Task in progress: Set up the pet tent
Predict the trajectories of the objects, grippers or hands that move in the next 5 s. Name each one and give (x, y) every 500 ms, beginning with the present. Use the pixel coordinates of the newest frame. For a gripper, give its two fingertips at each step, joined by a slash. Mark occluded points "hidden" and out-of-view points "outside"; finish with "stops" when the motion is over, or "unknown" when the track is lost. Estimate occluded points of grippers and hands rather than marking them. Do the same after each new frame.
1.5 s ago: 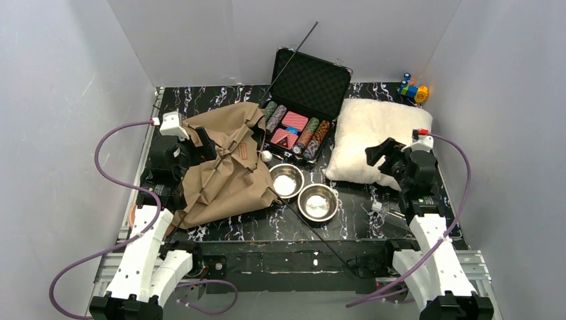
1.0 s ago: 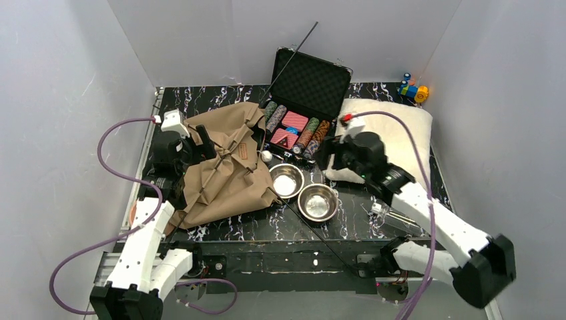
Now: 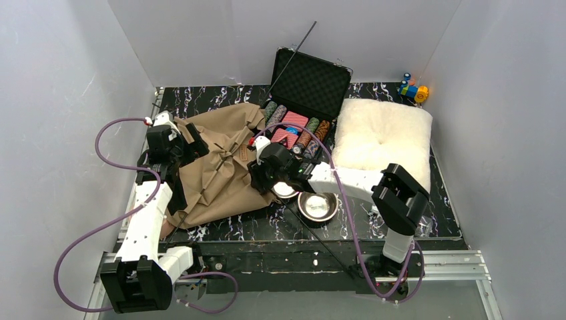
tan fabric pet tent with black poles: (225, 165) (230, 172) (236, 178) (242, 184) (243, 185) (244, 186) (244, 186) (246, 186) (258, 187) (290, 203) (290, 212)
steel bowl: (317, 204) (319, 204) (320, 203) (322, 202) (322, 205) (322, 207) (322, 205) (322, 205) (324, 209) (340, 218) (348, 220)
pink double pet bowl: (164, 209) (165, 206) (166, 203) (166, 201) stops
robot's left gripper: (183, 156)/(206, 145) (180, 155)/(203, 144) (180, 147)/(204, 138) (196, 154)/(216, 143) (187, 154)/(210, 145) (184, 159)/(207, 149) (185, 158)/(207, 148) (188, 153)/(210, 144) (195, 135)/(217, 131) (221, 145)/(239, 144) (234, 159)/(252, 156)
robot's right gripper: (251, 184)/(261, 177) (255, 184)/(255, 184) (284, 195)/(284, 195) (289, 219)/(289, 219) (274, 216)/(293, 206) (244, 182)/(260, 172) (242, 173)/(255, 164) (253, 171)/(253, 171) (276, 167)/(276, 167) (308, 198)/(310, 198) (290, 177)/(307, 173)

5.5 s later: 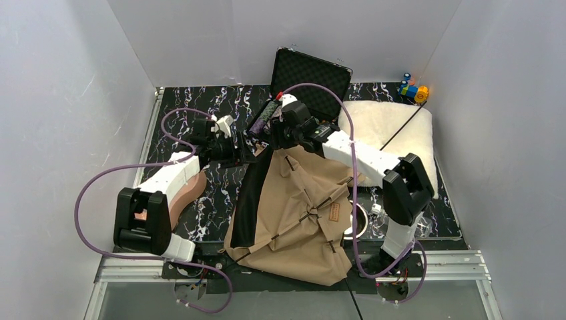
tan fabric pet tent with black poles: (290, 213) (290, 213) (290, 214) (299, 222) (302, 228) stops
robot's left gripper: (245, 164)/(257, 161) (251, 167)/(259, 165) (248, 168)/(262, 165) (244, 158)/(261, 153) (235, 158)/(247, 150) (244, 170)/(251, 164) (250, 168)/(250, 168) stops
robot's right gripper: (270, 142)/(281, 140) (271, 137)/(273, 136) (277, 148)/(277, 148) (272, 158)/(272, 158) (269, 166)/(269, 166) (268, 168)/(268, 168) (266, 173)/(266, 173) (265, 178)/(265, 178) stops

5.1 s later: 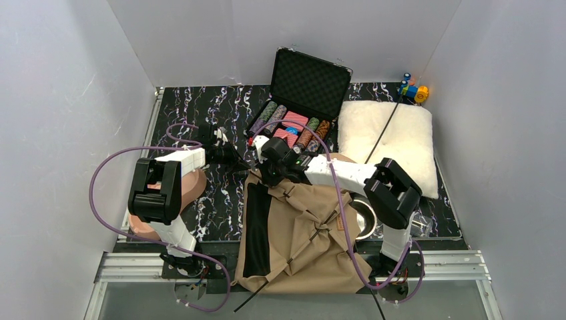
robot's left gripper: (251, 168)/(251, 168) (251, 168)/(251, 168) (251, 168)/(251, 168) (251, 168)/(251, 168) (250, 170)/(252, 168) (251, 169)/(252, 169) (252, 169)/(252, 169) (251, 168)/(251, 168) (248, 164)/(248, 164) (243, 163)/(247, 161) (226, 155)/(245, 147)
robot's right gripper: (263, 181)/(263, 181) (264, 179)/(264, 179) (264, 180)/(264, 180) (263, 181)/(263, 181) (263, 179)/(263, 179) (263, 178)/(263, 178) (264, 177)/(264, 177) (260, 174)/(260, 174) (254, 171)/(256, 169) (251, 179)/(269, 166) (307, 223)/(329, 214)

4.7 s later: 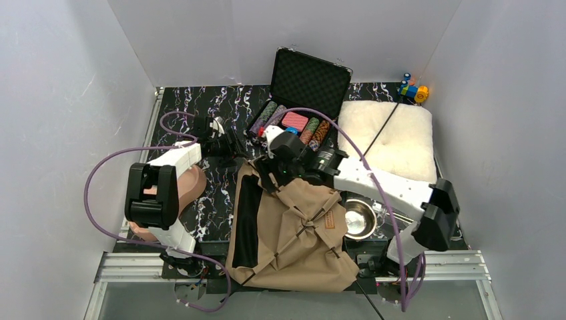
tan fabric pet tent with black poles: (291, 225) (291, 224) (288, 220) (278, 196) (276, 175) (275, 157) (277, 151) (277, 151) (278, 151) (278, 149) (277, 144)
robot's left gripper: (238, 164)/(250, 157) (225, 152)/(246, 146) (223, 147)/(245, 144) (220, 126)/(243, 126) (218, 130)/(241, 131) (211, 139)/(235, 140) (219, 165)/(242, 165) (229, 168)/(249, 168) (230, 167)/(250, 168) (234, 161)/(253, 162) (237, 152)/(256, 152)
robot's right gripper: (262, 184)/(281, 171) (314, 234)/(336, 225) (321, 236)/(321, 236) (302, 208)/(302, 208) (300, 187)/(300, 187) (290, 162)/(290, 162) (271, 162)/(292, 157) (288, 245)/(304, 241) (293, 242)/(293, 242) (294, 234)/(294, 234) (289, 222)/(289, 222)

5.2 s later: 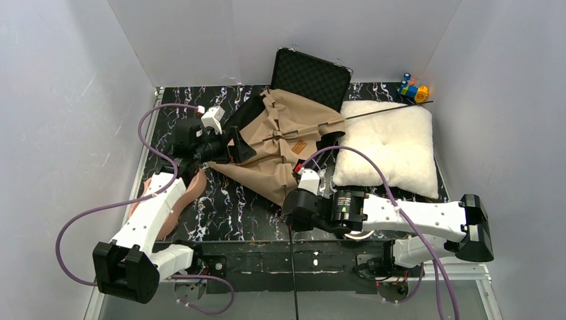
tan fabric pet tent with black poles: (277, 142) (275, 134) (274, 132) (272, 130) (271, 129) (270, 128) (268, 128) (266, 126) (263, 124) (260, 121) (259, 115)
robot's left gripper: (237, 153)/(256, 153) (247, 169)/(262, 170) (256, 170)/(271, 171) (260, 143)/(276, 144) (269, 140)/(278, 140) (276, 144)/(280, 144) (279, 157)/(280, 156) (277, 153)/(277, 153) (274, 144)/(274, 144) (272, 139)/(272, 139) (267, 134)/(270, 133)
robot's right gripper: (289, 221)/(289, 221) (283, 206)/(283, 206) (275, 196)/(275, 196) (273, 196)/(273, 196) (272, 195)/(272, 195) (272, 190)/(272, 190) (277, 181)/(277, 181) (274, 195)/(286, 191) (270, 240)/(282, 235) (272, 242)/(272, 242) (272, 219)/(273, 219)

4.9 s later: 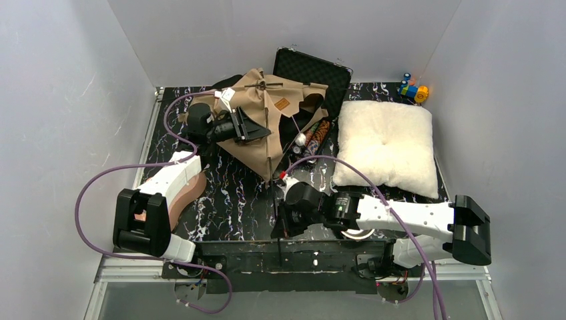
tan fabric pet tent with black poles: (259, 117) (260, 111) (259, 104) (259, 98) (258, 96) (258, 96) (258, 96) (259, 97) (259, 97) (257, 92) (256, 90)
robot's left gripper: (268, 133)/(271, 132) (269, 140)/(272, 140) (268, 156)/(273, 156) (240, 145)/(258, 148) (246, 159)/(262, 159) (252, 151)/(266, 152) (258, 152)/(272, 154) (266, 150)/(269, 151) (269, 154)/(269, 154) (269, 157)/(269, 157) (268, 160)/(268, 160)
robot's right gripper: (273, 234)/(273, 234) (274, 213)/(274, 213) (273, 196)/(273, 196) (272, 184)/(272, 184) (271, 183)/(272, 183) (271, 183)/(271, 182) (271, 183)/(271, 182) (270, 182)/(270, 182) (270, 177)/(270, 177) (269, 152)/(269, 152) (268, 143)/(268, 143)

